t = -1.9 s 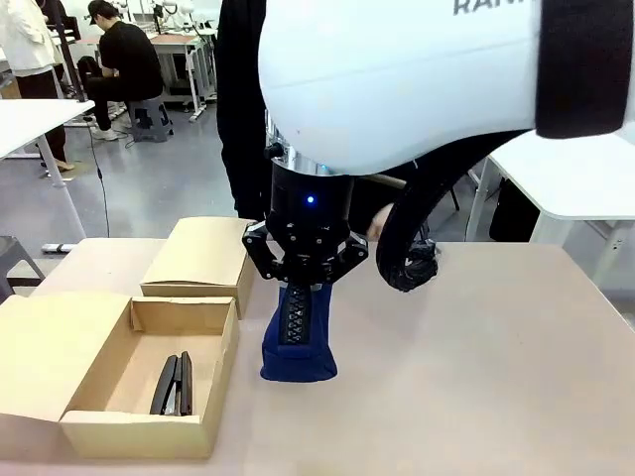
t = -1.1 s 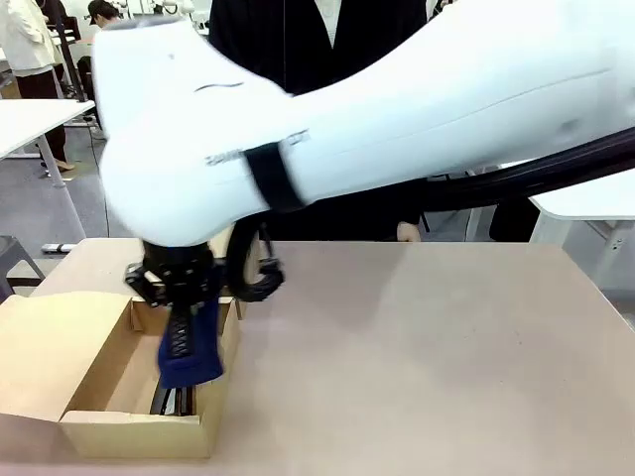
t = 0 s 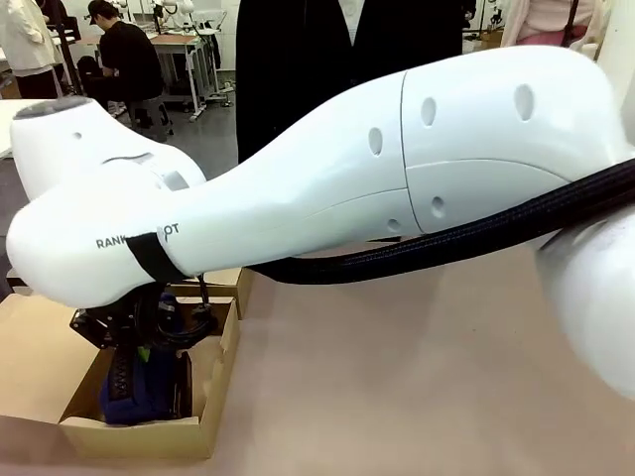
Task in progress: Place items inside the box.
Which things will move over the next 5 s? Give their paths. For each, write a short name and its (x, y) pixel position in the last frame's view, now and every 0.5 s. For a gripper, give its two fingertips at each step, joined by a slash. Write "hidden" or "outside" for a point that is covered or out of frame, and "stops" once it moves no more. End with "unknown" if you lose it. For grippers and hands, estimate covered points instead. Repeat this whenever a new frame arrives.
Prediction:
robot's right gripper: (141, 356)/(136, 357) (147, 358)/(142, 358) (176, 353)/(116, 356) (174, 352)/(114, 354) (180, 333)/(115, 334) (249, 276)/(179, 260) (397, 298)/(352, 258) (490, 285)/(466, 232) (618, 265)/(630, 208) (613, 268)/(621, 212) (612, 268)/(620, 213)

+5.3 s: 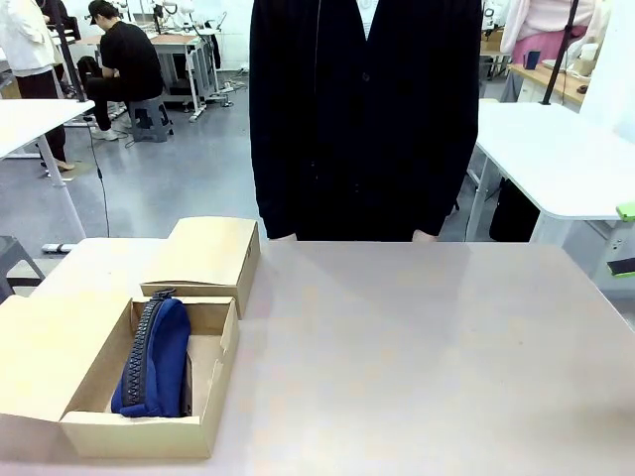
robot's left gripper: outside outside outside outside outside outside outside outside outside/(9, 341) outside/(17, 335) outside/(25, 336)

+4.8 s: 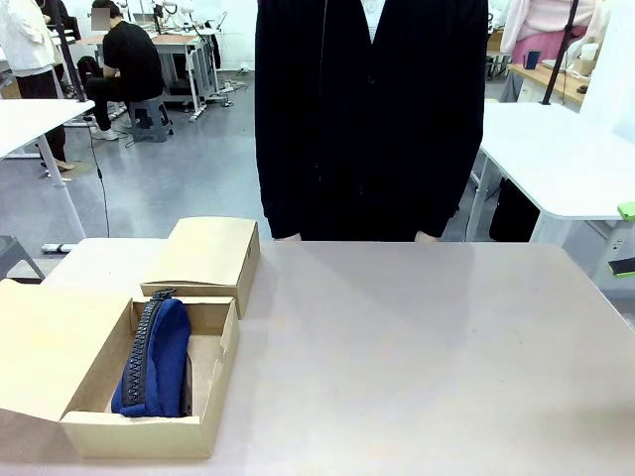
cardboard box with hinged lid: (116, 367) (116, 360) (116, 350) (122, 344) (144, 354) (151, 366) (154, 378) (154, 371) stops
robot's left gripper: outside/(22, 336) outside/(28, 332) outside/(22, 306) (21, 333)/(57, 277) (101, 313)/(128, 265) (183, 344)/(205, 301) (221, 377)/(242, 334) (222, 359)/(240, 317) (108, 304)/(136, 254) outside outside

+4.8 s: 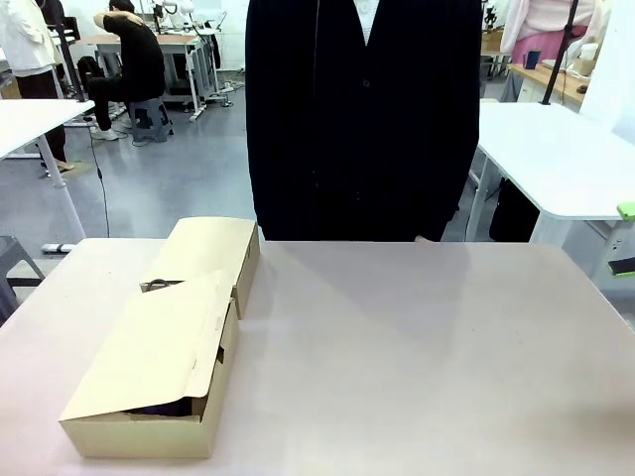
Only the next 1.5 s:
robot's left gripper: outside outside (17, 287)/(45, 297) (19, 276)/(48, 294)

